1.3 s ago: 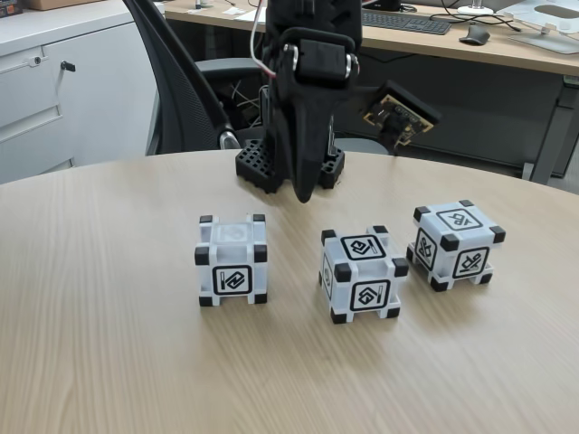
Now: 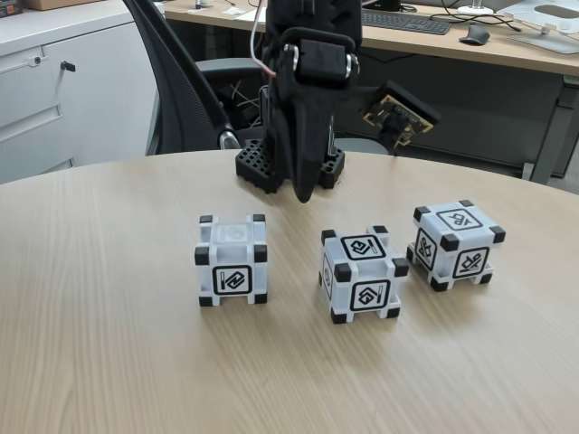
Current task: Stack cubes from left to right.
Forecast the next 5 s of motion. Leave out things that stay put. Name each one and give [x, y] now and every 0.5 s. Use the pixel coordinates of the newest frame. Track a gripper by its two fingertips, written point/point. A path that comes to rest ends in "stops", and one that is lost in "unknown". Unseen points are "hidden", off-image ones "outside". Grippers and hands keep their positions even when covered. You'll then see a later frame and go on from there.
gripper: [307, 206]/[307, 206] [307, 206]/[307, 206] [304, 221]/[304, 221] [315, 195]/[315, 195] [324, 227]/[324, 227] [314, 207]/[314, 207] [313, 207]/[313, 207] [316, 207]/[316, 207] [405, 196]/[405, 196] [438, 185]/[439, 185] [441, 179]/[513, 252]

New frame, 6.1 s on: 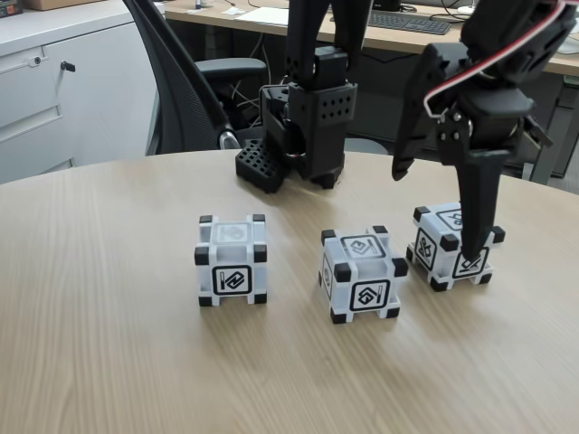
white cube with black corners and crossed symbol: [455, 245] [455, 245] [455, 245] [461, 250] [462, 250] [475, 228] [488, 206] [500, 184] [431, 197] [318, 204] [170, 187]
gripper: [404, 176]/[453, 263] [412, 198]/[461, 290] [414, 213]/[460, 304] [424, 232]/[470, 317] [422, 239]/[447, 284] [429, 235]/[456, 278] [440, 217]/[475, 255] [450, 190]/[492, 219] [391, 204]/[421, 239] [279, 208]/[279, 245] [158, 186]/[125, 216]

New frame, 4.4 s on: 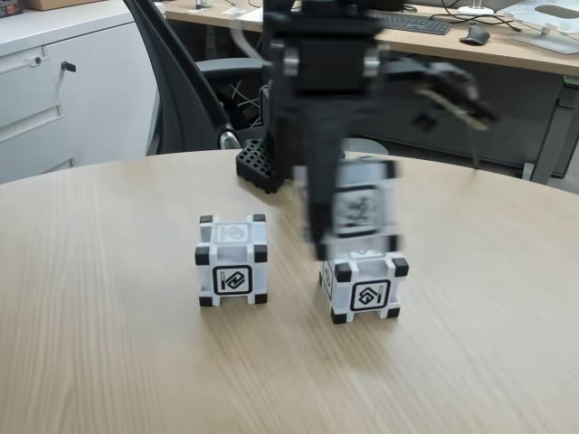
white cube with black corners and crossed symbol: [347, 207] [200, 190] [166, 186] [229, 185] [254, 178] [266, 169] [263, 190] [261, 188] [242, 187] [228, 192] [225, 196]
gripper: [308, 209]/[316, 247] [174, 191]/[146, 223] [155, 184]/[114, 213] [223, 180]/[202, 217] [227, 179]/[219, 218] [235, 165]/[234, 206] [240, 180]/[234, 227] [239, 180]/[233, 227] [216, 175]/[202, 220] [215, 179]/[197, 224] [209, 186]/[189, 230]

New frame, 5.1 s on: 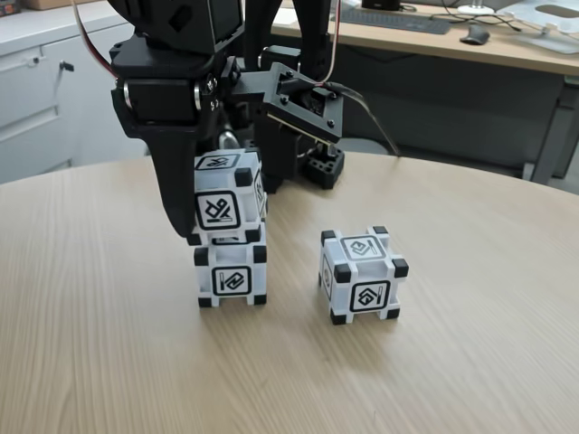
white cube with black corners and crossed symbol: [225, 196] [227, 196] [221, 211] stops
gripper: [209, 186]/[190, 231] [208, 187]/[192, 232] [208, 186]/[189, 242] [243, 191]/[240, 261] [271, 193]/[283, 270] [330, 194]/[363, 270] [346, 194]/[382, 266] [340, 210]/[369, 288] [348, 236]/[381, 315] [345, 228]/[379, 308] [336, 225]/[364, 309]

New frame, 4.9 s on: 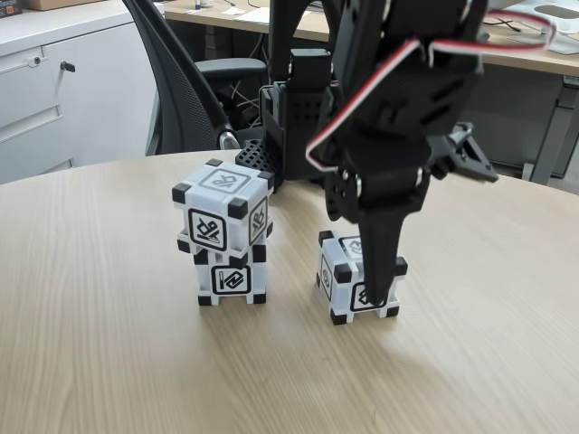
white cube with black corners and spiral symbol: [361, 274] [344, 250] [358, 207] [372, 164] [329, 153] [288, 143] [252, 139] [215, 135] [210, 135] [220, 137] [223, 148]
gripper: [339, 221]/[369, 303] [333, 235]/[345, 285] [343, 217]/[361, 264] [355, 178]/[380, 210] [346, 162]/[371, 187] [282, 161]/[292, 189] [240, 157]/[239, 185] [215, 153]/[207, 180] [218, 153]/[208, 180] [229, 148]/[225, 181] [229, 145]/[223, 194]

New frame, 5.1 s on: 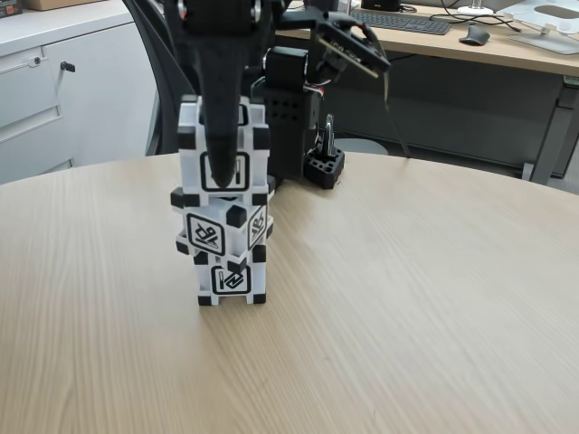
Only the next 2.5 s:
gripper: [229, 142]/[221, 200] [229, 141]/[217, 202] [319, 149]/[352, 210] [372, 125]/[372, 125] [369, 121]/[369, 121] [369, 121]/[369, 121]

